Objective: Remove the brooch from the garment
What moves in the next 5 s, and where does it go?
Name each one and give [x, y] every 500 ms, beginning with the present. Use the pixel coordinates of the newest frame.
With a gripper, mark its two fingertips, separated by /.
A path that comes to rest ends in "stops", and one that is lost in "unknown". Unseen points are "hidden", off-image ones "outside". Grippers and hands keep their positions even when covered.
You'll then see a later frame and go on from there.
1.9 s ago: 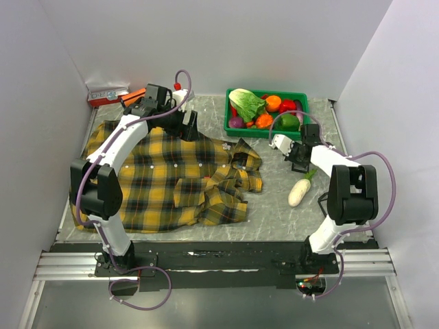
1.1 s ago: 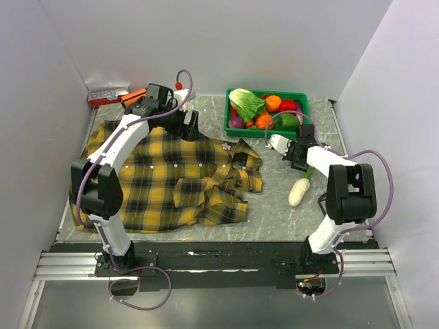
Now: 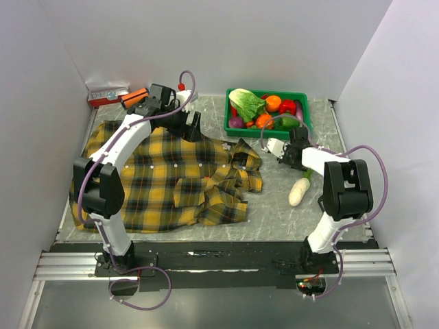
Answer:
small silver flower brooch: [226, 146] [226, 146] [226, 146] [219, 147] [214, 158] [213, 160] hidden hidden hidden hidden hidden
yellow plaid shirt: [160, 177] [160, 177] [160, 177] [157, 178] [152, 188] stops
robot's left gripper: [186, 133]/[202, 140] [187, 132]/[203, 139] [184, 148]/[199, 156] [174, 159]/[189, 165] [165, 174]/[180, 181] [166, 151]/[181, 156] [162, 152]/[178, 156] [163, 153]/[179, 156] [164, 152]/[179, 155] [166, 150]/[181, 153] [183, 142]/[192, 141]
robot's right gripper: [296, 164]/[298, 160] [280, 158]/[283, 151] [237, 142]/[241, 136] [237, 164]/[238, 162] [237, 173]/[239, 171] [216, 152]/[220, 145] [211, 166]/[218, 152] [212, 166]/[218, 154] [210, 167]/[214, 157] [211, 165]/[214, 158] [212, 160]/[214, 153]

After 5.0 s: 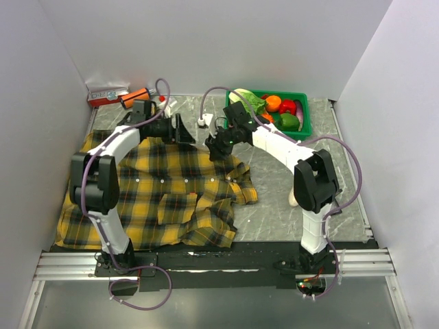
robot's left gripper: [187, 142]/[195, 141] [204, 149]/[208, 147] [211, 152]/[212, 151] [209, 151]/[212, 150] [207, 150]/[210, 149] [211, 152]/[212, 151] [210, 154]/[211, 153] [211, 154]/[212, 154] [205, 148]/[205, 148] [197, 161]/[197, 161] [202, 162]/[202, 163]
robot's right gripper: [211, 159]/[213, 152] [211, 161]/[213, 154] [210, 160]/[213, 152] [211, 159]/[213, 152] [211, 159]/[213, 152] [211, 160]/[213, 152] [211, 159]/[213, 151] [211, 159]/[214, 151] [239, 133]/[247, 125] [231, 144]/[239, 138] [239, 143]/[249, 140]

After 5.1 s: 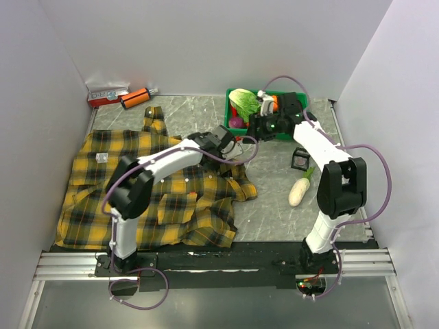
robot's left gripper: [203, 164]/[203, 164] [203, 159]/[217, 171] [173, 152]/[185, 151] [188, 165]/[194, 160] [190, 168]/[196, 162] [193, 170]/[198, 164] [195, 172]/[200, 166] [196, 171]/[201, 165] [200, 172]/[203, 166] [203, 172]/[204, 168] [205, 173]/[206, 170]
robot's right gripper: [243, 142]/[253, 139] [243, 145]/[253, 143] [208, 165]/[212, 164] [205, 173]/[208, 173] [208, 171]/[212, 173] [206, 167]/[208, 168] [207, 168]/[210, 171] [207, 167]/[209, 169] [208, 168]/[208, 168] stops

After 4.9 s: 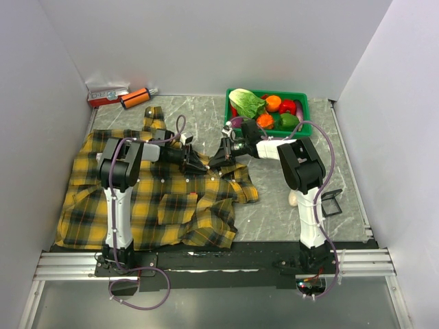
small silver flower brooch: [207, 167] [208, 167] [208, 168] [210, 164] [207, 163] [204, 157] [207, 140] [211, 120] stops
robot's left gripper: [205, 173]/[206, 169] [206, 173]/[207, 169] [207, 173]/[208, 170] [209, 173]/[211, 170] [200, 176]/[207, 168] [175, 174]/[184, 172] [177, 139]/[185, 139] [203, 120]/[208, 127] [209, 118]/[212, 123] stops
robot's right gripper: [209, 165]/[209, 165] [209, 165]/[209, 165] [208, 167]/[208, 167] [212, 169]/[212, 169] [211, 167]/[211, 167] [207, 159]/[207, 159] [212, 138]/[212, 138] [214, 121]/[214, 121] stops

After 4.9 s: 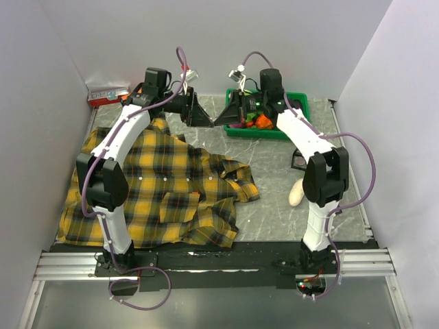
robot's left gripper: [210, 119]/[214, 125] [208, 121]/[211, 131] [213, 120]/[214, 131] [210, 124]/[212, 138] [213, 119]/[214, 132] [216, 122]/[217, 133] [217, 122]/[218, 130] [217, 123]/[219, 129] [218, 129]/[218, 131] [215, 127]/[215, 129] [210, 128]/[211, 136]

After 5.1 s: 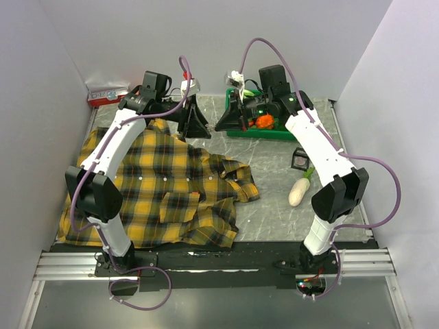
small silver flower brooch: [211, 128] [211, 127] [212, 123] [212, 123] [213, 122] [215, 120] [215, 123] [215, 132] [213, 158] [212, 169] [212, 169]
robot's left gripper: [210, 128]/[211, 136] [210, 127]/[211, 133] [211, 123]/[212, 129] [211, 122]/[213, 129] [211, 121]/[213, 128] [214, 120]/[215, 126] [219, 118]/[219, 124] [208, 103]/[208, 111] [204, 165]/[207, 170] [208, 171]/[209, 174] [211, 171]/[212, 174]
robot's right gripper: [214, 129]/[214, 129] [215, 127]/[215, 127] [216, 124]/[216, 124] [216, 123]/[216, 123] [217, 123]/[217, 123] [218, 121]/[218, 121] [214, 126]/[214, 126] [217, 131]/[217, 131] [217, 167]/[217, 167] [214, 170]/[214, 170] [214, 170]/[214, 170]

